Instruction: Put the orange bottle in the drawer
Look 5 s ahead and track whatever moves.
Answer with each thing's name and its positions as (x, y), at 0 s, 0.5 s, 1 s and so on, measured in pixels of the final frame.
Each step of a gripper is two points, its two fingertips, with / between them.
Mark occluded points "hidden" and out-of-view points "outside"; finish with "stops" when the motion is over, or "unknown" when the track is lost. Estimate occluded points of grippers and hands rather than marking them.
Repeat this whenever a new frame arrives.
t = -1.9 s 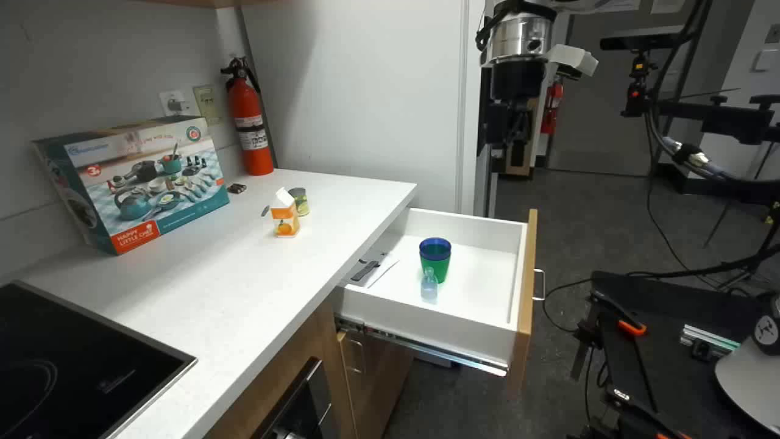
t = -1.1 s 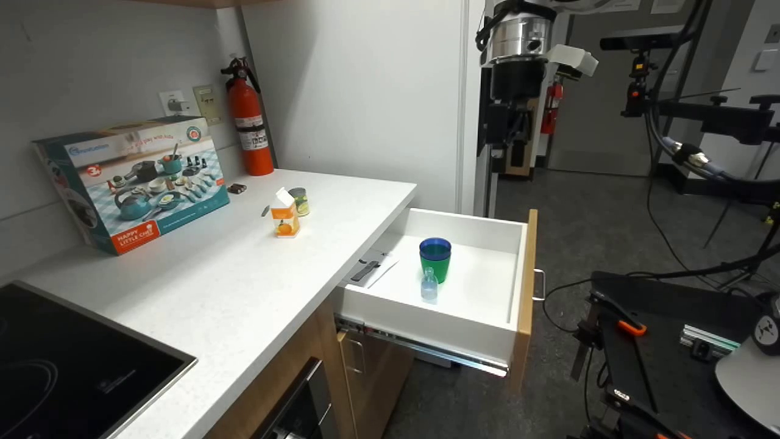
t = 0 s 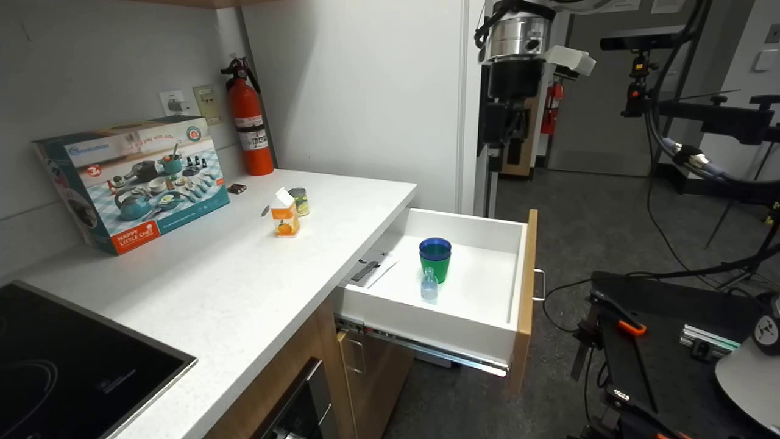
gripper: (513, 163)/(496, 171) (483, 173)/(466, 184) (465, 180)/(447, 193) (465, 180)/(447, 193) (455, 174)/(436, 186) (436, 163)/(417, 173) (438, 163)/(420, 172) (438, 163)/(420, 173) (438, 163)/(420, 173) (436, 159)/(418, 168) (406, 153)/(390, 164)

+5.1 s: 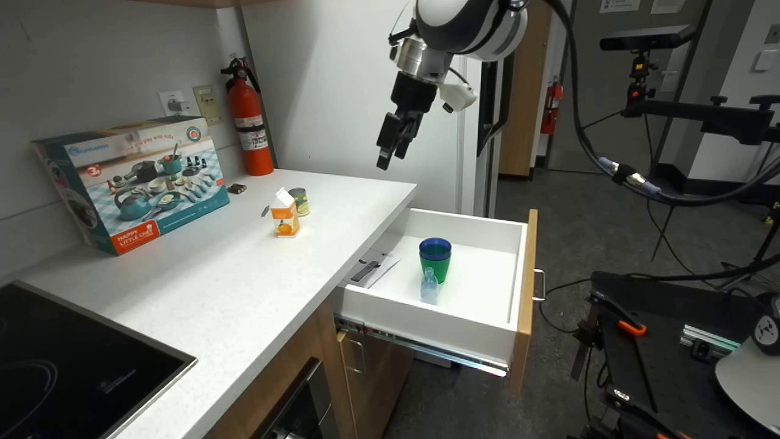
gripper: (398, 157)/(382, 168) (333, 182)/(315, 200) (313, 186)/(291, 204) (318, 191)/(294, 208) (315, 193)/(290, 209) (306, 184)/(282, 199) (297, 192)/(275, 209) (298, 194)/(276, 211) (298, 194)/(276, 211) (298, 194)/(276, 211) (291, 195)/(269, 213)

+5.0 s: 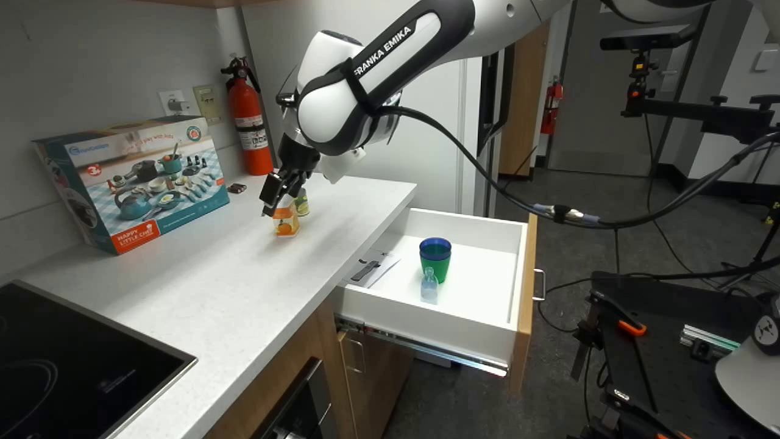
orange juice carton: (284, 213) (284, 214) (283, 214) (283, 212) (295, 205) (324, 206) (353, 213) (359, 212) (360, 213) (371, 211) (400, 211)
gripper: (291, 195)/(269, 213) (296, 191)/(274, 209) (289, 200)/(276, 210) (286, 199)/(276, 208) (294, 187)/(284, 195) (325, 191)/(317, 199) (356, 197)/(350, 206) (359, 197)/(353, 206) (359, 197)/(353, 206) (367, 199)/(362, 207) (400, 194)/(395, 202)

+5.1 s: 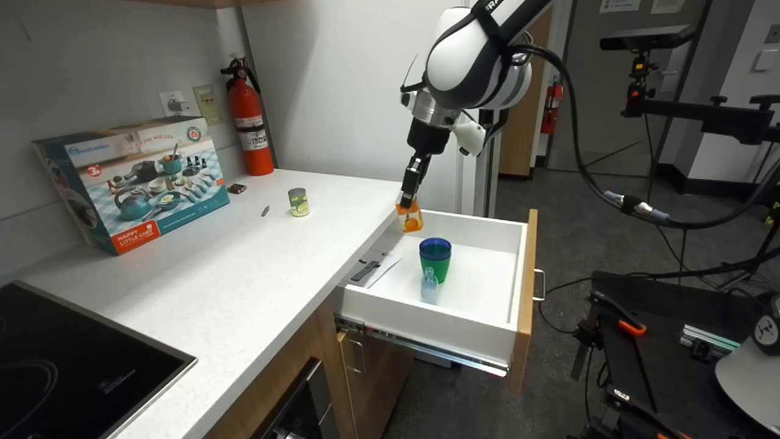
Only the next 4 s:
orange juice carton: (409, 211) (439, 234) (455, 251) (458, 264) (457, 271) (457, 282) stops
gripper: (409, 198)/(405, 205) (437, 218)/(435, 226) (453, 237)/(453, 246) (455, 249)/(457, 259) (453, 256)/(456, 267) (452, 266)/(455, 279) (452, 261)/(456, 280) (454, 252)/(460, 279) (457, 236)/(466, 259)

